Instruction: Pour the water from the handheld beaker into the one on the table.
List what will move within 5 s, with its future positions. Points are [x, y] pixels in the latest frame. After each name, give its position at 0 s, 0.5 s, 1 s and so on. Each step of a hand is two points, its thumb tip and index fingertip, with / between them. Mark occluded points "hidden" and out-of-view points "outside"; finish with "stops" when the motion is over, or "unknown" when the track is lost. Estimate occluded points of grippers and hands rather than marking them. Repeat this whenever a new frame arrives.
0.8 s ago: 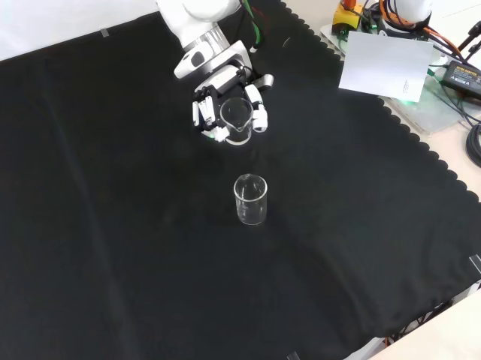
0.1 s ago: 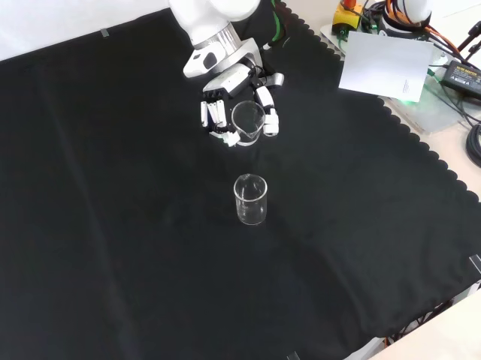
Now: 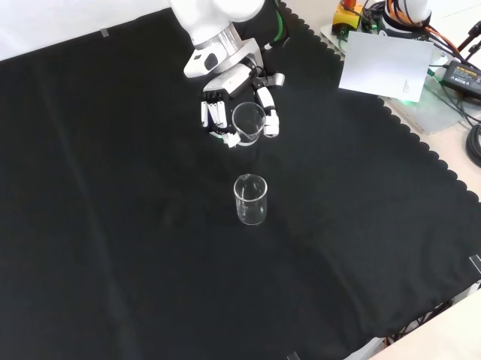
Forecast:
clear glass beaker: [248, 124] [245, 128] [233, 137] [232, 144] [235, 148] [241, 150] [246, 152] [249, 155] [251, 157] stops
white five-fingered robot hand: [271, 133]/[237, 141] [265, 141]/[231, 148] [253, 149]/[217, 157] [251, 156]/[216, 165] [255, 158]/[221, 168] [260, 159]/[226, 170] [265, 160]/[231, 172] [267, 162]/[234, 175] stops

